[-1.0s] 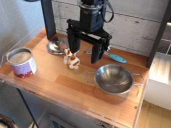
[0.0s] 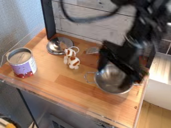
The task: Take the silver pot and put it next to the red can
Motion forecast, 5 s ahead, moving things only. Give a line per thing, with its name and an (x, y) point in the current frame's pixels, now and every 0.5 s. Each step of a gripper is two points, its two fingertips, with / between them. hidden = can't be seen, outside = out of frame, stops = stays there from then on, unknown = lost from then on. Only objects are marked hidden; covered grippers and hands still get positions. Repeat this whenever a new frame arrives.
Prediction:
silver pot: (114, 79) (114, 79) (114, 79) (114, 79) (114, 79) (112, 77) (101, 73) (81, 73) (60, 75) (50, 75) (50, 74)
black robot gripper: (99, 71)/(119, 88) (105, 77)/(123, 95) (112, 83)/(126, 101) (114, 86)/(125, 103) (118, 91)/(122, 98) (116, 90)/(118, 96) (107, 86)/(110, 92) (87, 86)/(91, 91) (67, 86)/(71, 91) (58, 85)/(62, 90) (56, 83)/(63, 89)

